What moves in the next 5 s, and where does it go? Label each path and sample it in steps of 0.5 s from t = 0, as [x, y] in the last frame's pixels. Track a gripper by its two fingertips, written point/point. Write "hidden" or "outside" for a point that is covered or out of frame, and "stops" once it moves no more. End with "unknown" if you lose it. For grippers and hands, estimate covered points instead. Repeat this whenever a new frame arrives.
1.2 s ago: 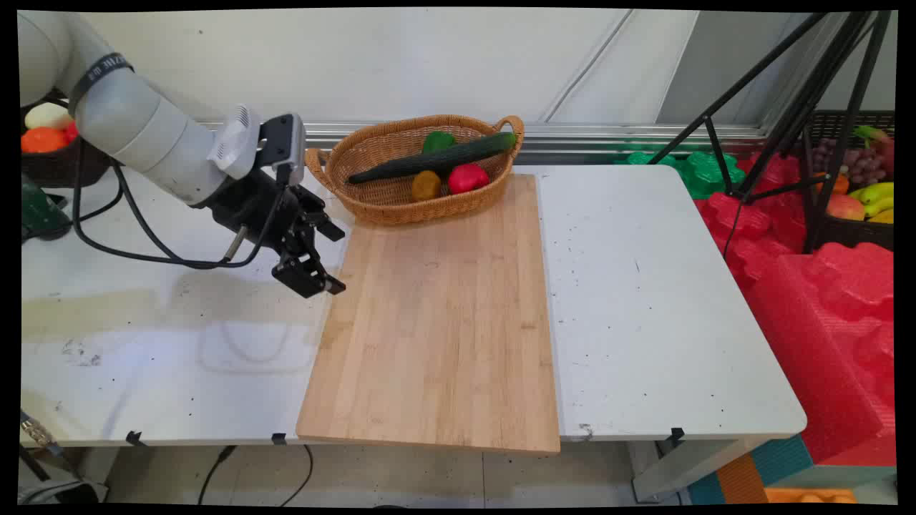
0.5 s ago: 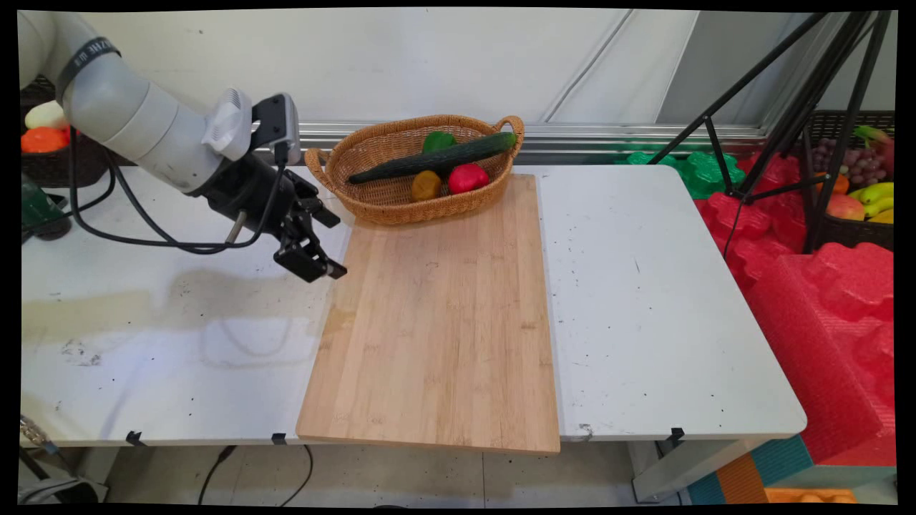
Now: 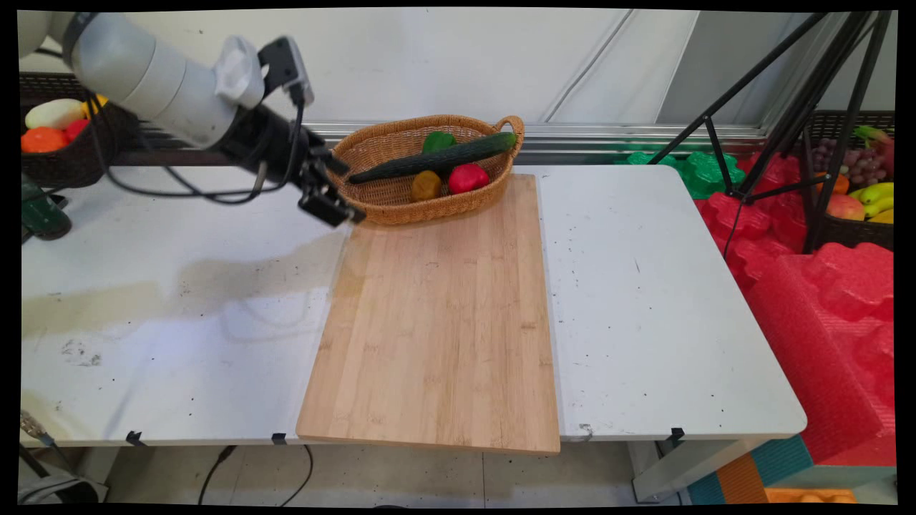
dark green cucumber: [434, 159] [434, 159] [434, 159] [434, 159] [434, 159] [434, 159] [432, 150] [429, 136] [428, 118] [424, 146] [418, 205]
black robot gripper: [364, 217]/[348, 170] [385, 191]/[370, 153] [407, 164]/[392, 135] [424, 151]/[411, 127] [428, 162]/[421, 137] [431, 168]/[426, 146] [428, 161]/[424, 141] [421, 148]/[418, 129] [417, 132]/[414, 112] [413, 161]/[411, 138] [409, 220]/[410, 195]

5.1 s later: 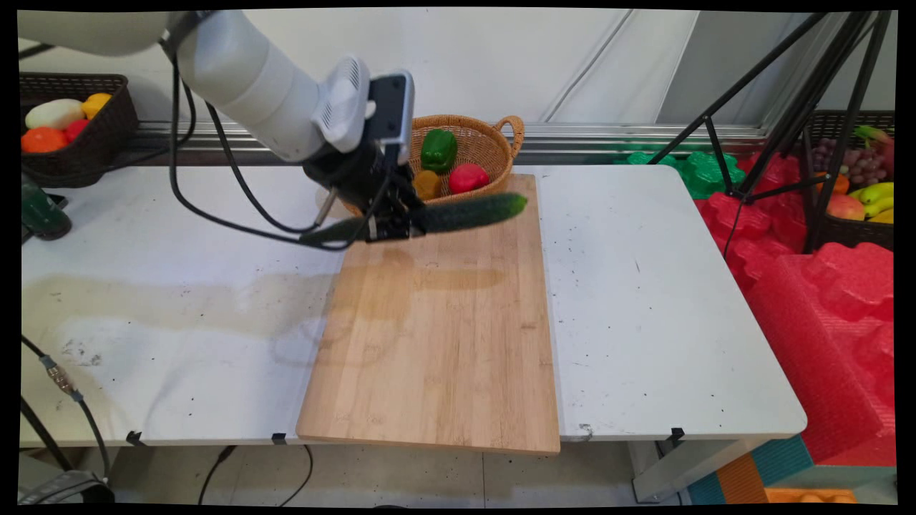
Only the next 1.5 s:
dark green cucumber: [417, 220] [426, 237] [435, 253] [442, 266]
black robot gripper: [408, 236]/[409, 210] [417, 251]/[419, 226] [426, 266]/[429, 242] [434, 278]/[437, 255]

